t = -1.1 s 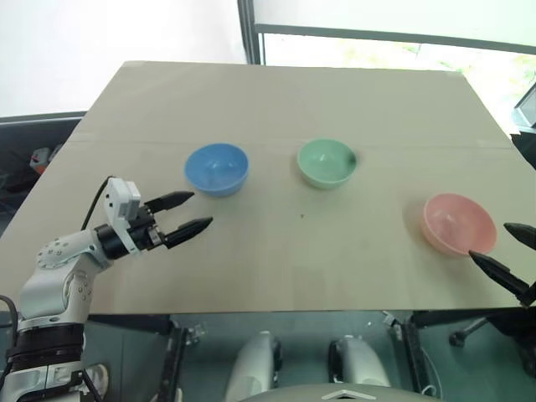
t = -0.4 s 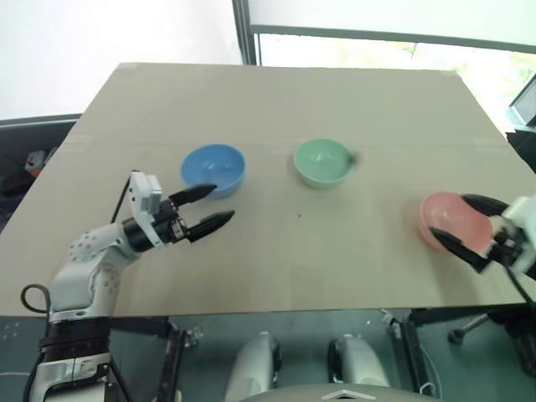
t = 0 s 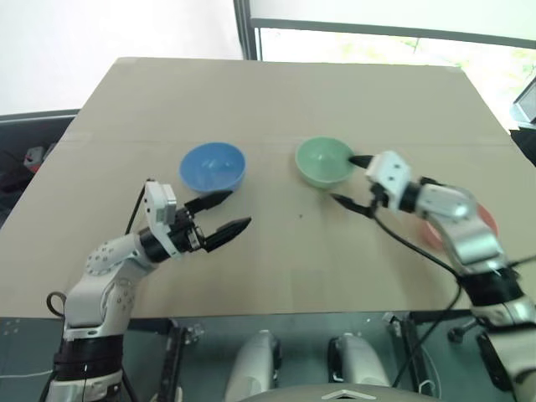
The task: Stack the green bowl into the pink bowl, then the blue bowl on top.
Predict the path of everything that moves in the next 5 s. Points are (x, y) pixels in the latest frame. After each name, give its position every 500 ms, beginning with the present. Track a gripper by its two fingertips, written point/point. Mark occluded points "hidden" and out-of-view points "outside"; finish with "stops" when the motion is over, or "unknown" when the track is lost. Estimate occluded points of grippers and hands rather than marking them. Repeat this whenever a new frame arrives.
pink bowl: (457, 224) (457, 224) (457, 224) (457, 224) (429, 206) (393, 184) (381, 193) stops
green bowl: (325, 162) (325, 162) (325, 162) (325, 162) (325, 162) (325, 162) (325, 162) (325, 162) (325, 162) (347, 152) (375, 140)
left gripper: (233, 191)/(251, 219) (217, 197)/(242, 221) (230, 200)/(253, 227) (241, 193)/(261, 222) (242, 195)/(261, 222) (241, 195)/(261, 223) (240, 193)/(261, 219) (243, 194)/(264, 221) (246, 203)/(266, 234) (257, 211)/(273, 247) (271, 212)/(284, 252)
right gripper: (348, 159)/(330, 194) (308, 161)/(296, 199) (390, 194)/(368, 224) (439, 194)/(402, 214) (419, 199)/(395, 212) (382, 199)/(374, 204) (358, 219)/(354, 223) (328, 181)/(319, 200) (300, 168)/(295, 188) (325, 167)/(320, 178) (353, 160)/(346, 168)

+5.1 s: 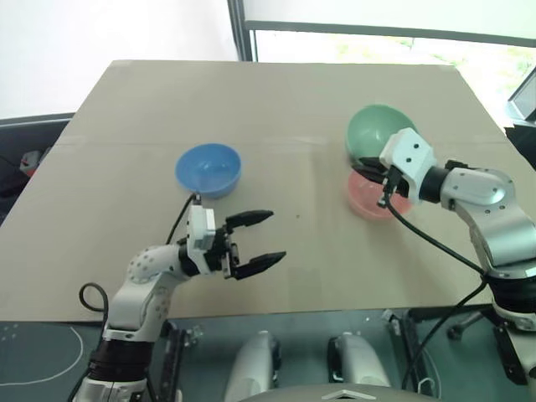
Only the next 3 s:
green bowl: (381, 137) (383, 186) (385, 188) stops
blue bowl: (214, 169) (214, 169) (213, 169) (241, 151) (321, 133) (379, 158) (394, 190)
left gripper: (274, 213)/(286, 253) (258, 199)/(276, 231) (228, 181)/(254, 201) (255, 168)/(271, 182) (329, 155)/(338, 165) (371, 160)/(377, 178) (349, 144)/(353, 168)
right gripper: (358, 159)/(352, 166) (358, 180)/(346, 200) (353, 177)/(335, 207) (360, 173)/(340, 201) (397, 183)/(370, 208) (432, 201)/(398, 223) (431, 213)/(398, 234)

